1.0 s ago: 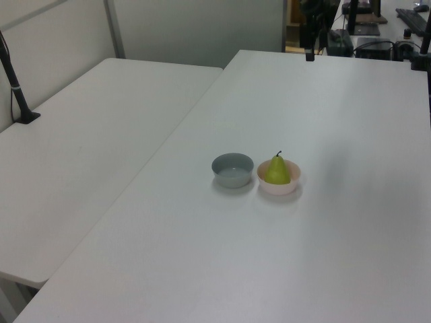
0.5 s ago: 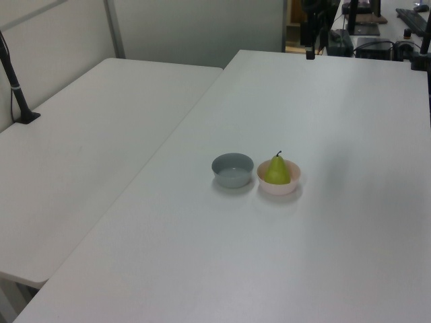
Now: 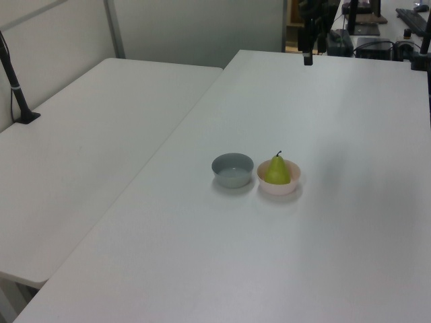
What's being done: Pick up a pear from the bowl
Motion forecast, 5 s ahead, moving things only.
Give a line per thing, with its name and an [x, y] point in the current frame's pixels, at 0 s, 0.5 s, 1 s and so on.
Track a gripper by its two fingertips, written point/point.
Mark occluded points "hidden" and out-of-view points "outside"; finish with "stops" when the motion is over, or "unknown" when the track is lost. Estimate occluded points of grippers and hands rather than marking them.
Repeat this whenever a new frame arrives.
green pear: [277, 172] [277, 172] [277, 172] [277, 172] [276, 173] [276, 173] [275, 164] [278, 140] [286, 116] [289, 116] [287, 125]
gripper: [321, 54]/[309, 66] [303, 79]/[294, 93] [285, 116]/[280, 133] [286, 150]/[283, 170] [281, 165]/[279, 184] [279, 166]/[277, 183] [277, 161]/[275, 176] [282, 130]/[279, 144] [291, 110]/[287, 121] [296, 106]/[291, 117] [292, 120]/[288, 132]

